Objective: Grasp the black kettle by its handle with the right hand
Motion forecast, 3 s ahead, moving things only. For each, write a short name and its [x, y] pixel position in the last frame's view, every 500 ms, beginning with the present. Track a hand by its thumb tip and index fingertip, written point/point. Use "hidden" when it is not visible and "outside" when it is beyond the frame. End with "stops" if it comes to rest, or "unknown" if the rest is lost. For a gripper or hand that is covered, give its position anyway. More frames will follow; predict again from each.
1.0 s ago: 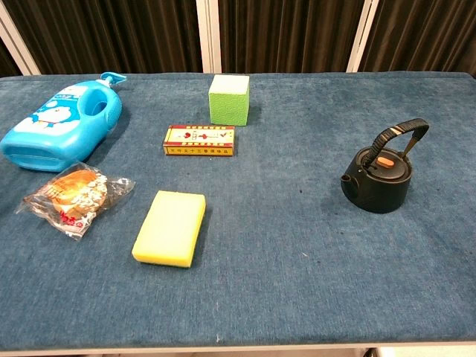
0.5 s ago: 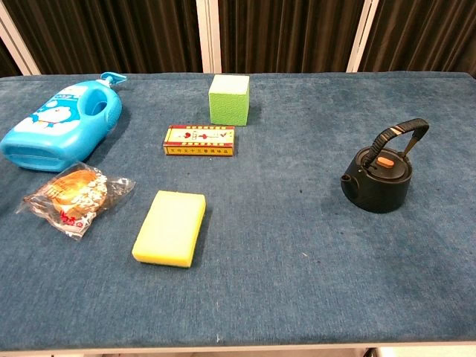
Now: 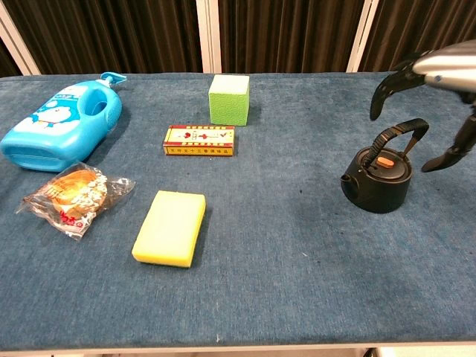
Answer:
black kettle: [381, 172] [381, 172] [380, 175] [378, 177] [382, 173] [392, 156] [392, 141]
five-fingered robot hand: [423, 170]/[373, 118] [412, 185]/[393, 154] [412, 200]/[409, 168] [412, 208]/[420, 174] [394, 190]/[423, 149] [369, 154]/[427, 121] [370, 136]/[434, 105]

